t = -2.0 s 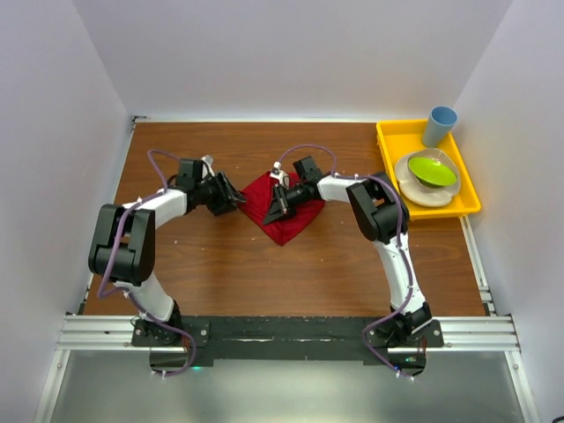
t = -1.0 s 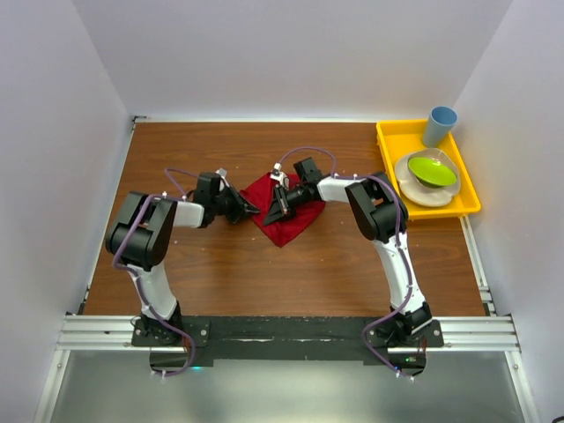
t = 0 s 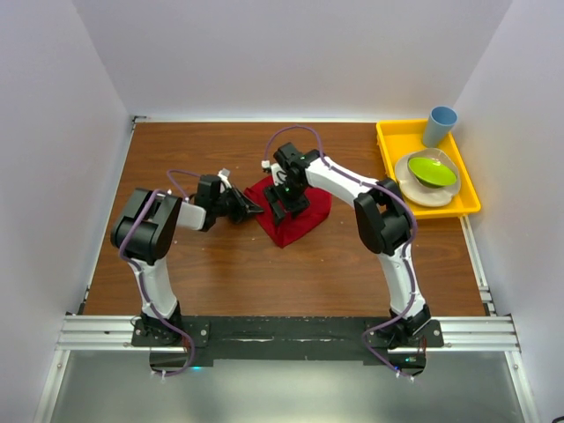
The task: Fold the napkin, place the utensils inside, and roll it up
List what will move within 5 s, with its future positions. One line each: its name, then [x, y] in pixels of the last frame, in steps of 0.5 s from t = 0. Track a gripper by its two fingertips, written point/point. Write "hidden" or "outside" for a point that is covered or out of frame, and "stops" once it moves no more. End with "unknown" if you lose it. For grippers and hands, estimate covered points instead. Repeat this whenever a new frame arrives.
robot's left gripper: [262, 212]/[262, 212] [263, 212]/[263, 212] [263, 212]/[263, 212] [263, 212]/[263, 212] [264, 212]/[264, 212] [265, 212]/[265, 212] [265, 212]/[265, 212] [265, 213]/[265, 213] [265, 214]/[265, 214] [254, 208]/[256, 205] [224, 210]/[238, 198]
robot's right gripper: [276, 225]/[291, 218] [274, 225]/[289, 216] [267, 232]/[283, 222] [278, 238]/[283, 234] [294, 235]/[294, 235] [287, 225]/[299, 217] [260, 218]/[269, 211] [263, 225]/[273, 216] [268, 222]/[273, 217] [261, 221]/[261, 220] [260, 220]/[260, 220]

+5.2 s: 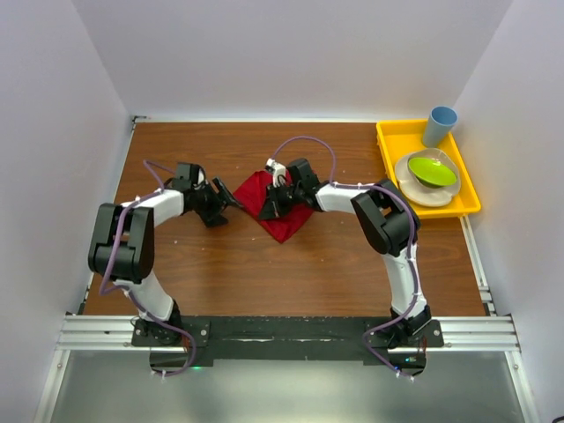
red cloth napkin: [281, 201] [282, 206] [283, 210] [283, 212] [280, 217] [279, 221] [279, 222] [279, 221] [277, 221] [282, 224] [286, 225]
robot's left gripper: [228, 220]/[242, 206] [240, 216]/[251, 202] [245, 214]/[245, 214] [244, 221]/[244, 221] [242, 226]/[242, 226] [241, 228]/[241, 228] [241, 229]/[241, 229] [242, 230]/[242, 230] [224, 220]/[237, 209] [244, 205]/[247, 203] [259, 214]/[259, 214]
robot's right gripper: [260, 221]/[260, 221] [260, 227]/[260, 227] [262, 228]/[262, 228] [261, 237]/[271, 229] [258, 236]/[268, 224] [253, 240]/[262, 227] [250, 242]/[258, 230] [257, 237]/[257, 236] [254, 236]/[254, 236] [262, 240]/[262, 240] [263, 239]/[263, 239]

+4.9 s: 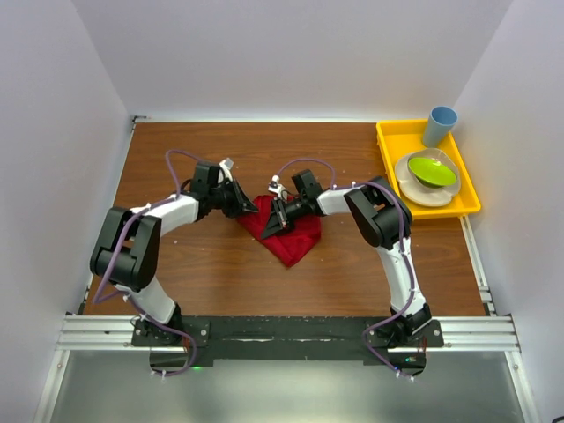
red cloth napkin: [285, 226] [288, 224] [290, 221] [289, 219] [284, 218] [278, 218] [278, 219] [278, 219] [278, 221] [278, 230] [276, 234]
robot's left gripper: [258, 210]/[258, 210] [262, 219]/[262, 219] [265, 217]/[265, 217] [266, 217]/[266, 217] [263, 212]/[265, 212] [241, 210]/[254, 203] [237, 235]/[252, 222] [243, 229]/[248, 225] [248, 224]/[248, 224] [246, 230]/[246, 230] [246, 235]/[246, 235]
robot's right gripper: [263, 240]/[263, 240] [263, 239]/[263, 239] [267, 234]/[274, 234] [289, 236]/[301, 231] [294, 233]/[297, 232] [282, 239]/[285, 239] [278, 241]/[280, 242] [278, 241]/[280, 242] [267, 245]/[280, 239] [262, 239]/[274, 227] [251, 246]/[258, 239]

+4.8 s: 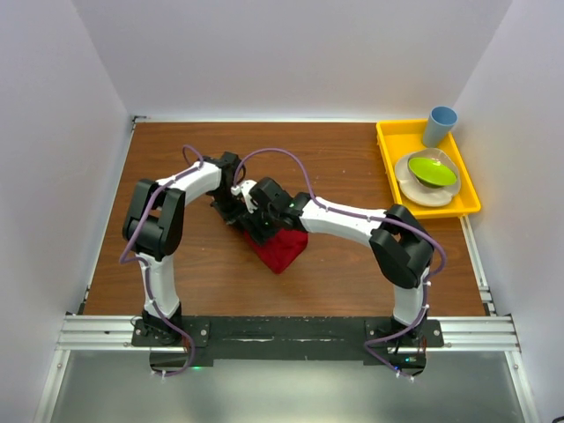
robot's left gripper: [245, 232]/[245, 232] [247, 236]/[247, 236] [247, 236]/[247, 236] [234, 231]/[245, 224] [229, 205]/[240, 200] [248, 228]/[250, 227] [255, 227]/[255, 227] [257, 225]/[257, 225] [258, 224]/[258, 224] [257, 224]/[257, 224] [233, 211]/[251, 204]
robot's right gripper: [253, 240]/[264, 228] [251, 253]/[259, 243] [256, 245]/[260, 241] [251, 244]/[251, 244] [257, 248]/[257, 248] [263, 250]/[263, 250] [264, 245]/[267, 246] [279, 235]/[290, 230] [288, 244]/[300, 234] [297, 248]/[299, 246] [289, 250]/[289, 250]

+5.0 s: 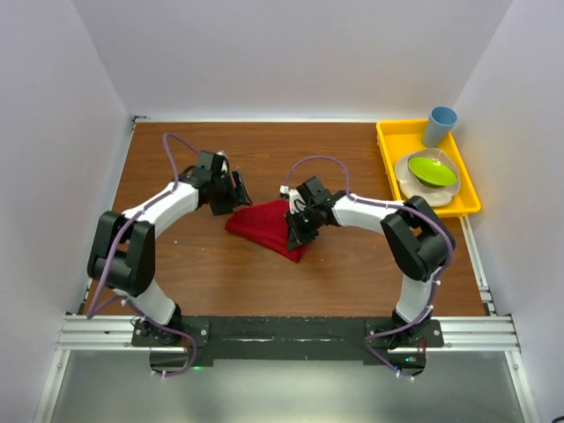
red cloth napkin: [273, 227] [273, 227] [272, 227] [273, 228] [275, 235] [276, 241] [276, 241] [275, 241] [278, 243] [280, 245] [282, 243]
robot's left gripper: [233, 211]/[251, 204] [230, 243]/[248, 230] [234, 239]/[249, 223] [238, 228]/[243, 223] [239, 236]/[244, 232] [241, 237]/[241, 237] [241, 237]/[241, 237] [231, 230]/[246, 215] [239, 216]/[246, 211] [253, 225]/[254, 225] [259, 229]/[259, 229]
robot's right gripper: [289, 250]/[289, 250] [281, 253]/[281, 253] [281, 252]/[281, 252] [281, 249]/[281, 249] [270, 237]/[283, 228] [253, 245]/[266, 235] [250, 251]/[258, 244] [259, 246]/[259, 246] [263, 253]/[263, 253] [265, 252]/[265, 252] [265, 249]/[266, 249]

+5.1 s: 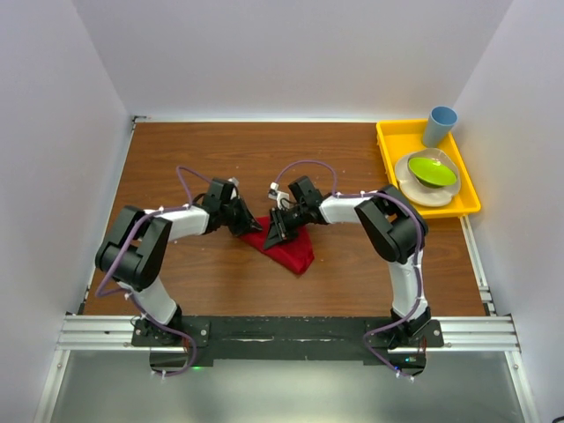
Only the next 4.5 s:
red cloth napkin: [283, 242] [284, 235] [282, 234] [278, 238] [274, 237] [272, 235] [271, 234] [273, 233] [274, 230] [274, 228]
robot's left gripper: [260, 229]/[260, 229] [262, 228]/[262, 228] [249, 220]/[256, 217] [258, 224]/[258, 224] [256, 227]/[257, 227] [249, 224]/[249, 224] [250, 224]/[250, 224] [251, 222]/[251, 222] [252, 221]/[252, 221] [254, 219]/[254, 219]
robot's right gripper: [266, 248]/[268, 248] [277, 243]/[278, 242] [275, 243]/[275, 243] [268, 248]/[269, 248] [260, 244]/[260, 244] [256, 241]/[256, 241] [255, 238]/[259, 240] [269, 241]/[280, 239] [286, 243]/[291, 241] [260, 243]/[273, 227]

